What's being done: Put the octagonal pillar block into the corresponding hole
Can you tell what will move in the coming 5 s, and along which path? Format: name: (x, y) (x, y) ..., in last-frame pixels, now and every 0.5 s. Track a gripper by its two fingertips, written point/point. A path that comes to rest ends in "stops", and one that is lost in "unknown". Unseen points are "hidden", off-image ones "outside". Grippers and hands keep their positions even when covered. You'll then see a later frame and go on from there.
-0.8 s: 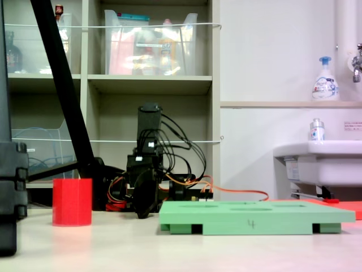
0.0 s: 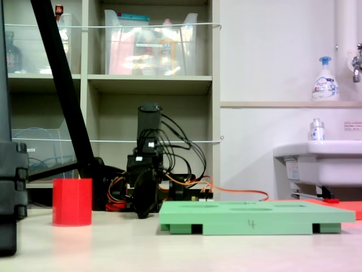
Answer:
red octagonal pillar block: (72, 202) (72, 202) (72, 202) (72, 202) (72, 202) (72, 202) (72, 202) (73, 200) (84, 192) (119, 171) (148, 174)
black robot gripper: (141, 216)/(144, 218) (127, 199)/(140, 204) (114, 181)/(135, 190) (101, 164)/(131, 176) (75, 170)/(120, 183) (49, 176)/(108, 189) (31, 181)/(98, 194) (46, 186)/(98, 191) (66, 179)/(110, 184) (103, 159)/(144, 171) (131, 162)/(174, 171)

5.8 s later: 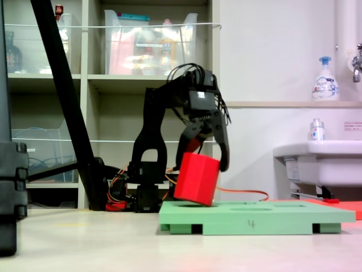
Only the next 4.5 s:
red octagonal pillar block: (197, 179) (201, 184) (201, 187) (203, 192) (202, 193) (199, 200) stops
black robot gripper: (179, 168)/(223, 171) (182, 175)/(227, 177) (184, 177)/(228, 180) (184, 180)/(228, 187) (183, 177)/(228, 185) (173, 143)/(225, 154) (167, 143)/(182, 148) (161, 160)/(164, 163) (156, 187)/(159, 189) (150, 213)/(153, 215)

